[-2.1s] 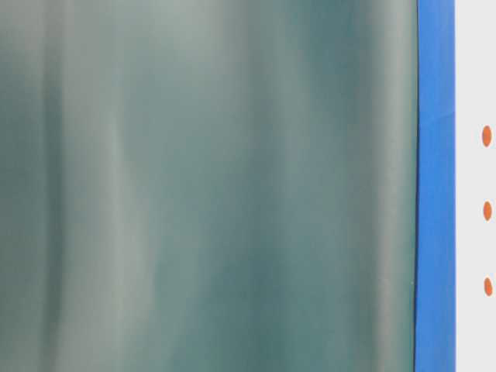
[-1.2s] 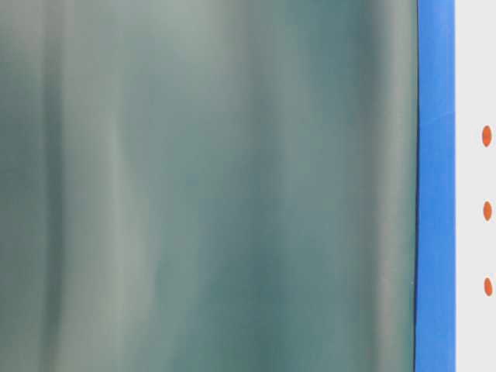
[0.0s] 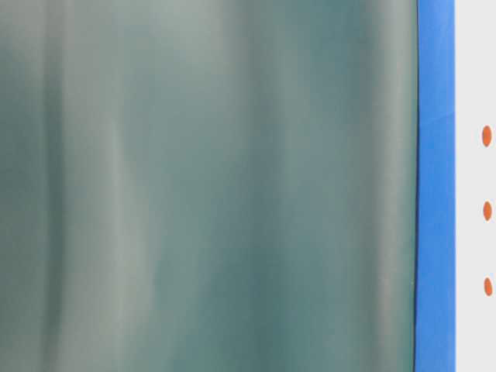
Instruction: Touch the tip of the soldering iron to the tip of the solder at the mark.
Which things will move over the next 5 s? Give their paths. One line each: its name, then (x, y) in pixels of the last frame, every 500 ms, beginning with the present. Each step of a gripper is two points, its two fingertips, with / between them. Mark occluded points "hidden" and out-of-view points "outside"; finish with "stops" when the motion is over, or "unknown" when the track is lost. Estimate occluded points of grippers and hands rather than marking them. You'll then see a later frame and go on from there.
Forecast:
red-handled soldering iron: hidden hidden hidden hidden (467, 9) (426, 31) (375, 59) (380, 60) (384, 62) stops
yellow solder wire: hidden hidden hidden hidden (474, 345) (444, 337) (407, 328) (412, 329) (441, 331) (483, 333) (486, 333)
left gripper: outside outside outside outside outside outside (398, 365)/(394, 358) (402, 366)/(398, 359) (429, 370)/(425, 363) (470, 368)/(466, 361) (475, 366)/(471, 359)
right gripper: outside outside outside outside outside outside (390, 30)/(391, 21) (394, 31)/(396, 23) (399, 34)/(401, 26) stops

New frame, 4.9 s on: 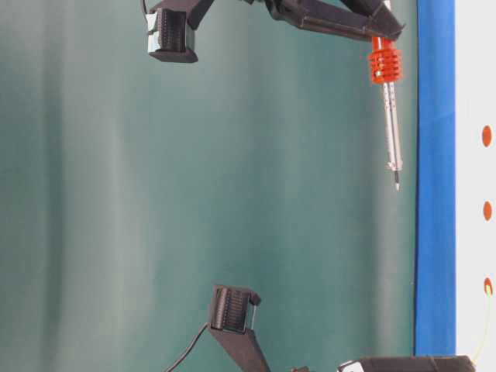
red-handled soldering iron: (384, 62) (384, 62) (392, 78) (414, 124) (436, 142) (454, 154) stops
yellow solder wire: (486, 332) (487, 333) (487, 333) (487, 333) (487, 333) (487, 333) (487, 333) (487, 333) (487, 333) (468, 340) (455, 352)
left gripper: (474, 366)/(470, 359) (476, 368)/(472, 361) (476, 368)/(472, 361) (476, 368)/(472, 361) (476, 368)/(472, 361) (476, 368)/(472, 361) (476, 368)/(472, 361) (476, 368)/(472, 361) (476, 369)/(472, 362) (456, 370)/(452, 370) (442, 370)/(438, 370)
right gripper: (399, 34)/(401, 26) (399, 34)/(401, 26) (406, 54)/(408, 45) (427, 108)/(428, 99) (450, 124)/(451, 115) (468, 136)/(469, 127) stops

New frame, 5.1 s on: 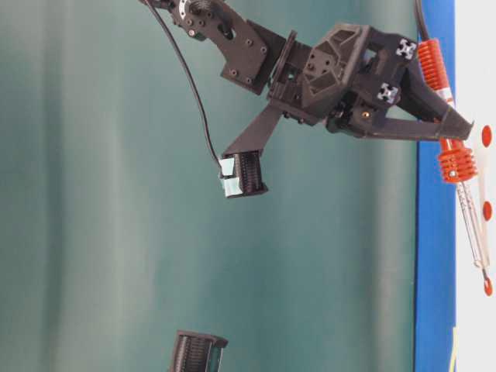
red-handled soldering iron: (455, 153) (400, 110) (399, 92) (398, 74) (400, 72) (402, 72) (418, 75) (446, 79) (453, 80) stops
yellow solder wire: (454, 353) (454, 353) (431, 328) (410, 303) (448, 291) (468, 294) (469, 294) stops
left gripper: (440, 370)/(436, 370) (440, 370)/(436, 370) (426, 341)/(422, 337) (413, 309)/(410, 301) (460, 282)/(457, 274) (482, 282)/(478, 274) (483, 285)/(479, 277) (486, 288)/(482, 280) stops
right gripper: (470, 133)/(470, 124) (413, 92)/(414, 82) (412, 69)/(413, 60) (412, 48)/(412, 39) (413, 46)/(414, 37) (416, 46)/(417, 36) (431, 49)/(433, 40) (458, 54)/(460, 45) (466, 54)/(467, 45) stops

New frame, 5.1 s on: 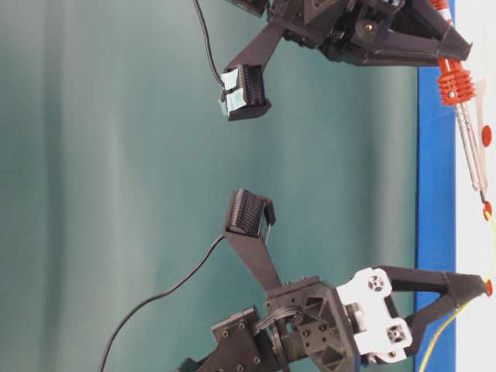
red-handled soldering iron: (454, 80) (454, 80) (454, 80) (454, 80) (438, 75) (414, 66) (393, 22) (389, 16) (392, 14) (396, 12) (404, 10)
yellow solder wire: (473, 295) (473, 295) (467, 296) (439, 298) (419, 305) (408, 316) (402, 304) (393, 278) (433, 246) (439, 245) (448, 246)
left gripper: (487, 288)/(483, 280) (487, 288)/(483, 280) (480, 289)/(476, 281) (449, 294)/(445, 287) (421, 313)/(417, 305) (405, 332)/(402, 323) (405, 309)/(401, 301) (407, 263)/(404, 255) (463, 214)/(460, 206) (476, 207)/(472, 200) (486, 208)/(482, 201)
right gripper: (468, 54)/(469, 45) (468, 54)/(469, 45) (468, 54)/(469, 45) (468, 54)/(469, 45) (452, 49)/(453, 40) (428, 40)/(428, 31) (408, 0)/(409, 0) outside outside outside outside

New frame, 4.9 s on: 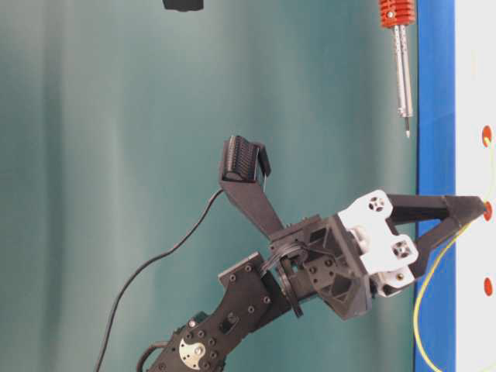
red-handled soldering iron: (398, 11) (427, 9) (453, 14) (456, 13) (456, 13) (456, 13) (456, 13) (456, 13) (456, 13) (441, 12) (404, 10)
yellow solder wire: (448, 246) (448, 246) (448, 246) (448, 246) (448, 246) (448, 246) (448, 246) (443, 248) (418, 266) (399, 293) (423, 301)
left gripper: (486, 208)/(482, 201) (486, 209)/(482, 201) (487, 209)/(483, 202) (487, 210)/(483, 202) (487, 210)/(483, 202) (487, 210)/(483, 202) (487, 210)/(483, 202) (479, 214)/(475, 206) (440, 246)/(435, 237) (398, 288)/(392, 279) outside

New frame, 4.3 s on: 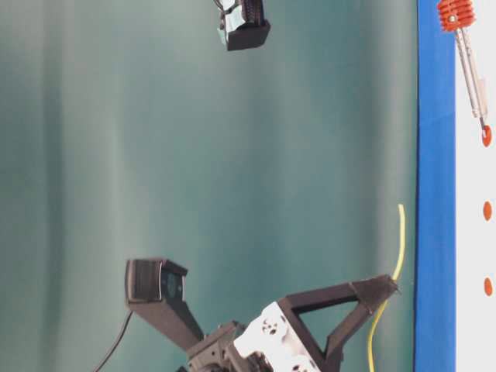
red-handled soldering iron: (456, 13) (419, 11) (382, 9) (376, 8) hidden hidden hidden hidden hidden hidden hidden
yellow solder wire: (390, 289) (414, 298) (437, 307) (475, 320) hidden hidden hidden hidden hidden hidden hidden

